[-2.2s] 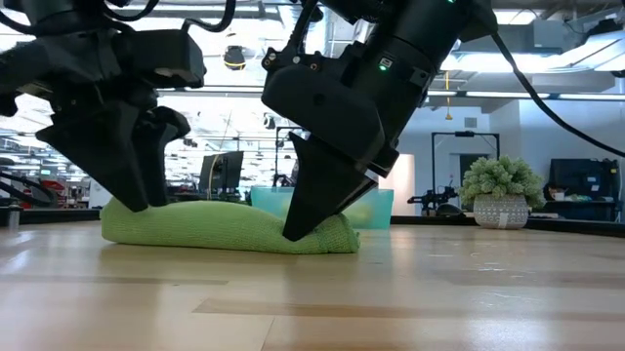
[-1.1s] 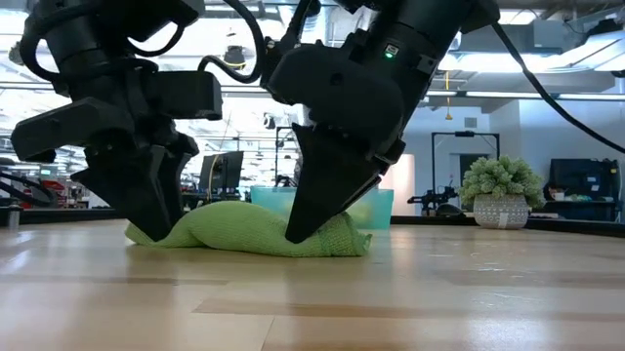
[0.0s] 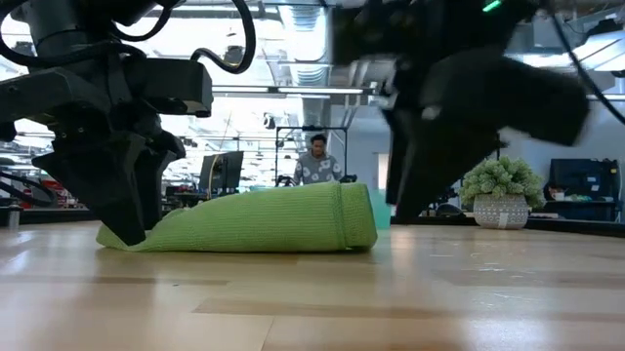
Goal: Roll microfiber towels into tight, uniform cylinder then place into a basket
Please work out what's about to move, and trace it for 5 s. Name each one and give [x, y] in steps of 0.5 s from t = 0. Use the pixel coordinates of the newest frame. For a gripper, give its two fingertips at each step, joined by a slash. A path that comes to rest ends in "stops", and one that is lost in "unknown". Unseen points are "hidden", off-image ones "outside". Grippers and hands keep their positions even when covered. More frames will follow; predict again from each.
green microfiber towel: [249, 220] [244, 223] [239, 226] [234, 228] [224, 228] [219, 228] [219, 227] [221, 228] [226, 230] [210, 229] [195, 228]
robot's left gripper: [126, 257]/[105, 266] [126, 257]/[105, 265] [126, 257]/[105, 265] [123, 258]/[101, 266] [119, 237]/[93, 246] [97, 182]/[57, 193] [130, 172]/[99, 185] [148, 223]/[123, 244] [137, 245]/[126, 254] [86, 232]/[85, 232] [90, 207]/[90, 206]
robot's right gripper: [402, 223]/[392, 207] [338, 176]/[320, 148] [320, 227]/[301, 195] [336, 280]/[326, 248] [320, 269]/[319, 265] [318, 272]/[317, 267] [319, 274]/[318, 268] [319, 275]/[318, 269] [323, 280]/[322, 274] [297, 270]/[296, 265] [286, 279]/[284, 277]

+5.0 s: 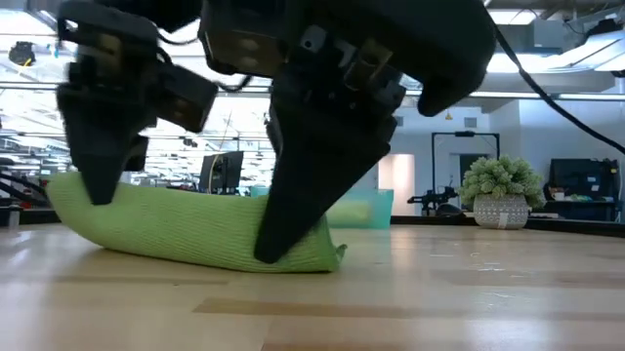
green microfiber towel: [195, 228] [203, 229] [210, 230] [217, 217] [219, 211] [214, 230] [216, 235] [220, 234] [225, 234] [232, 235] [238, 236]
robot's left gripper: [90, 207]/[90, 206] [99, 247]/[99, 247] [102, 253]/[103, 252] [100, 253]/[100, 252] [98, 252]/[99, 251] [95, 252]/[96, 251] [95, 253]/[96, 250] [92, 253]/[87, 240] [121, 192]/[111, 184] [131, 168]/[102, 160] [162, 203]/[145, 204]
robot's right gripper: [286, 279]/[284, 277] [272, 275]/[270, 273] [277, 276]/[275, 274] [374, 247]/[350, 244] [224, 6]/[224, 28] [253, 202]/[255, 198] [281, 257]/[281, 250] [284, 260]/[284, 253] [290, 264]/[290, 257] stops

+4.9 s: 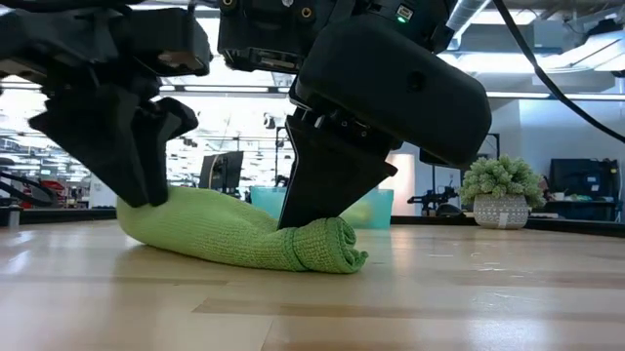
robot's left gripper: [159, 202]/[140, 203] [165, 219]/[152, 220] [148, 244]/[136, 244] [109, 253]/[106, 247] [106, 254]/[109, 246] [105, 252]/[109, 242] [106, 252]/[110, 242] [108, 251]/[111, 241] stops
robot's right gripper: [291, 266]/[291, 258] [292, 266]/[291, 258] [293, 266]/[292, 258] [304, 270]/[302, 260] [323, 275]/[316, 254] [361, 237]/[349, 227] [467, 212]/[445, 203] [519, 123]/[500, 119] [420, 95]/[414, 111] [349, 166]/[349, 200] [299, 222]/[316, 254]

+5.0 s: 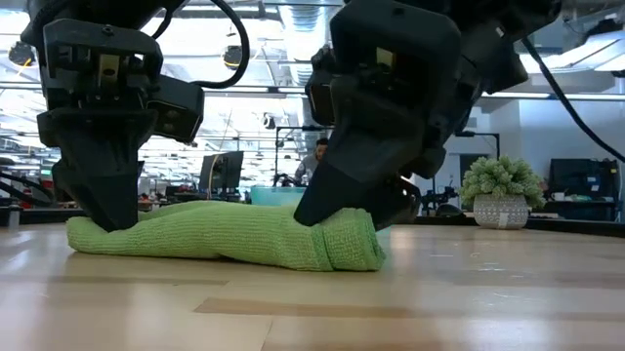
green microfiber towel: [230, 235] [231, 239] [238, 239] [251, 236] [252, 232] [252, 233] [263, 227] [279, 216] [296, 205] [322, 164] [326, 160]
robot's left gripper: [111, 250]/[113, 240] [117, 248]/[117, 239] [128, 246]/[123, 234] [146, 235]/[133, 220] [151, 166]/[148, 143] [142, 233]/[144, 225] [155, 249]/[156, 245] [171, 240]/[171, 239] [213, 185]/[213, 184] [262, 157]/[262, 157] [279, 152]/[279, 152]
robot's right gripper: [299, 222]/[316, 254] [336, 258]/[344, 273] [347, 272]/[348, 274] [349, 273]/[349, 275] [354, 276]/[355, 278] [355, 276]/[355, 278] [355, 276]/[355, 278] [364, 272]/[363, 272] [373, 220]/[373, 219] [364, 157]/[365, 157] [364, 155]/[364, 155]

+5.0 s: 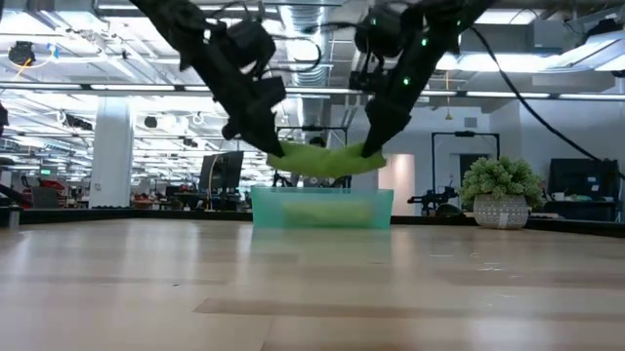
green microfiber towel: [326, 160] [330, 168] [323, 193] [324, 209] stops
robot's left gripper: [279, 152]/[279, 152] [290, 162]/[290, 162] [282, 182]/[283, 182] [277, 193]/[278, 193] [278, 192]/[283, 192] [273, 192]/[284, 192] [263, 161]/[272, 162] [249, 145]/[254, 141] [211, 98]/[209, 94] [174, 49]/[173, 49] [158, 71]/[158, 71]
robot's right gripper: [364, 155]/[364, 155] [364, 155]/[364, 154] [357, 195]/[357, 195] [350, 200]/[351, 199] [351, 202]/[354, 199] [354, 199]/[358, 194] [367, 165]/[370, 163] [402, 156]/[400, 157] [434, 112]/[429, 116] [466, 60]/[460, 67] [476, 58]/[468, 66]

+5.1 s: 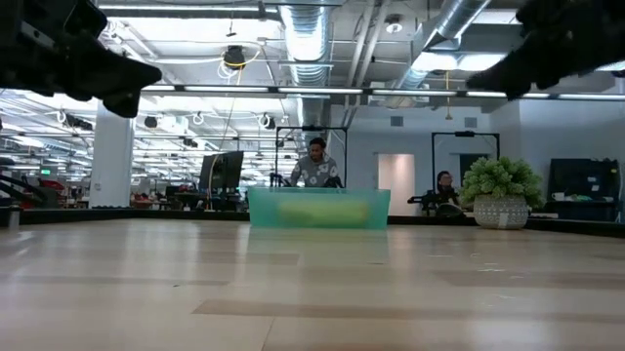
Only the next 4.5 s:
robot's left gripper: [158, 70]/[158, 70] [167, 66]/[166, 66] [162, 35]/[162, 35] [156, 55]/[156, 55] [146, 64]/[146, 64] [120, 49]/[120, 49] stops
robot's right gripper: [472, 73]/[466, 79] [482, 94]/[482, 99] [474, 112]/[476, 116] [474, 117]/[478, 122] stops

